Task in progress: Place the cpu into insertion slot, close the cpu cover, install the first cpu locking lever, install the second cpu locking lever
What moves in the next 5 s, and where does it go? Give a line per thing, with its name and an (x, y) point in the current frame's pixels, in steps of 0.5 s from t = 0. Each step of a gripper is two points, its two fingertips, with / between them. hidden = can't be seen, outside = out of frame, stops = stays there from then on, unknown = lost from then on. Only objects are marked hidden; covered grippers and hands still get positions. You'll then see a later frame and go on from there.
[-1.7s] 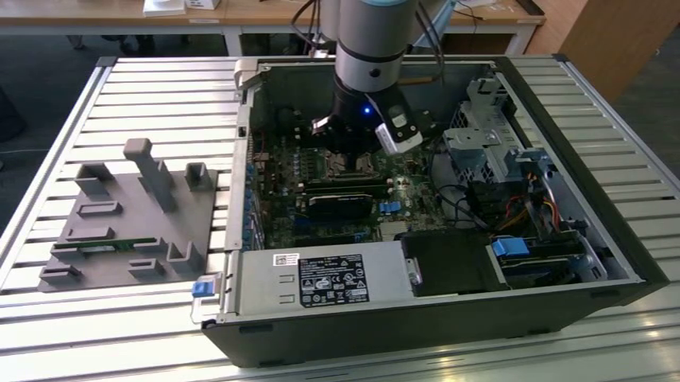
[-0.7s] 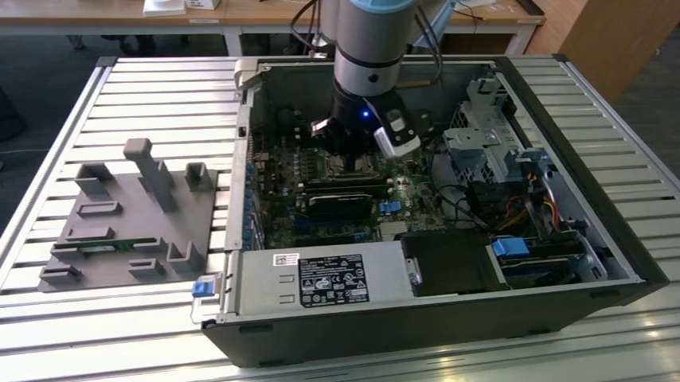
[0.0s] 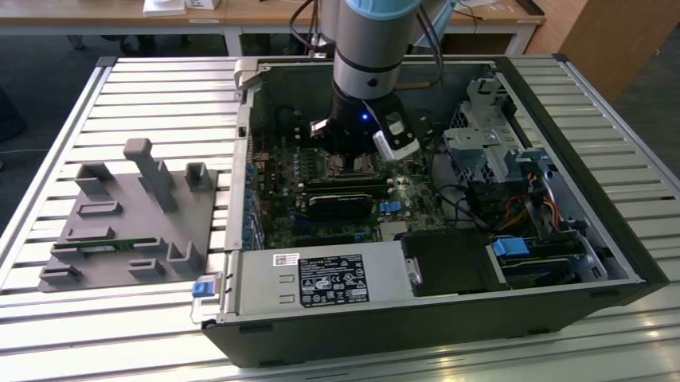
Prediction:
gripper: (348, 169)/(347, 169) (348, 171)/(347, 171) (344, 172)/(343, 172) (343, 175)/(343, 175) (342, 175)/(342, 175) (341, 176)/(340, 176) (337, 178)/(337, 178) (335, 181)/(335, 181) stops

